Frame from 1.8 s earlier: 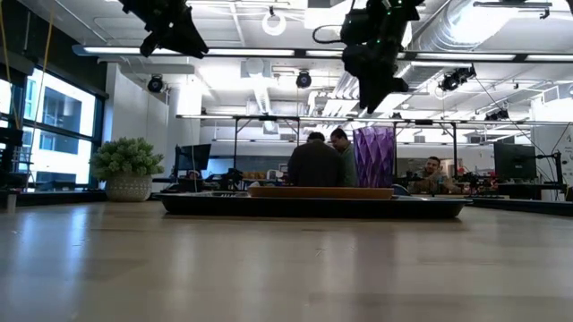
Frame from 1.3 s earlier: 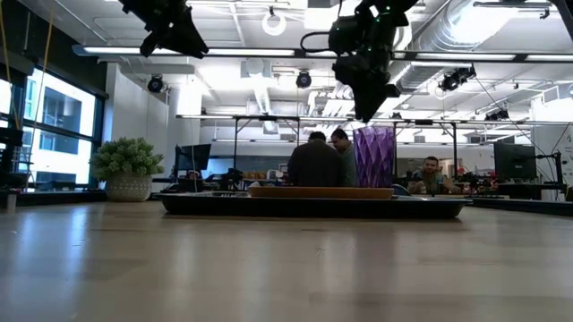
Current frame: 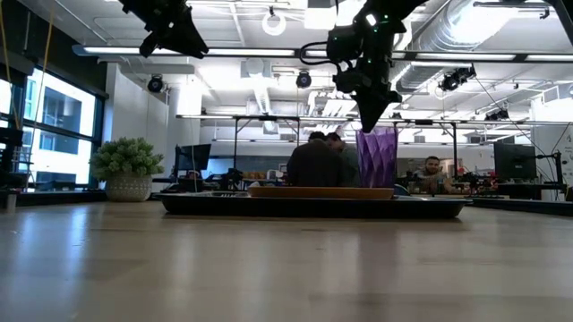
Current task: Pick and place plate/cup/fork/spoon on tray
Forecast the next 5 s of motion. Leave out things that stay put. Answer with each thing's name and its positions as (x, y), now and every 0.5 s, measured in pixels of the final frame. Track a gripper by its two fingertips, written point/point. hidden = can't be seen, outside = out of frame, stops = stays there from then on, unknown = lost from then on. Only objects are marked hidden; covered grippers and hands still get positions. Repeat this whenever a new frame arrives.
robot's right gripper: (367, 131)/(368, 132) (364, 134)/(365, 134) (365, 139)/(366, 139) (365, 139)/(366, 139) (365, 139)/(366, 139) (366, 139)/(366, 139) (367, 139)/(368, 139) (367, 139)/(368, 139) (365, 138)/(366, 139) (364, 138)/(368, 139) (360, 122)/(365, 123)

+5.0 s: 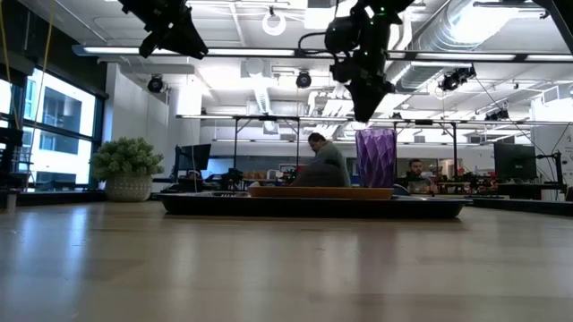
robot's left gripper: (203, 58)/(207, 54) (203, 58)/(207, 54) (203, 58)/(207, 54) (203, 58)/(207, 54) (203, 58)/(207, 54) (203, 58)/(207, 54) (203, 58)/(207, 54) (203, 58)/(207, 54) (203, 58)/(207, 54) (203, 58)/(207, 54) (194, 8)/(196, 1)
robot's right gripper: (360, 122)/(365, 123) (330, 63)/(335, 69) (341, 14)/(343, 25) (403, 26)/(400, 38) (433, 59)/(427, 70) (442, 104)/(435, 113) (439, 113)/(434, 117) (445, 85)/(439, 88) stops

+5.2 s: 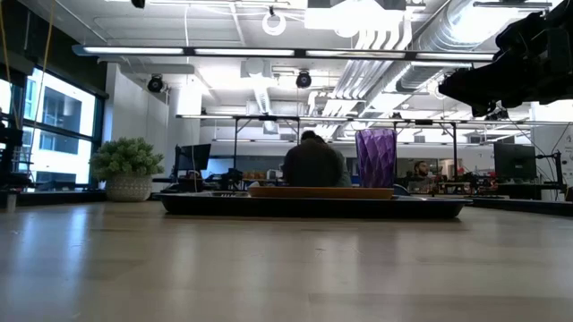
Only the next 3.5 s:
robot's left gripper: outside (162, 6)/outside (146, 28)/(142, 22) (152, 79)/(148, 75) (152, 85)/(149, 79) stops

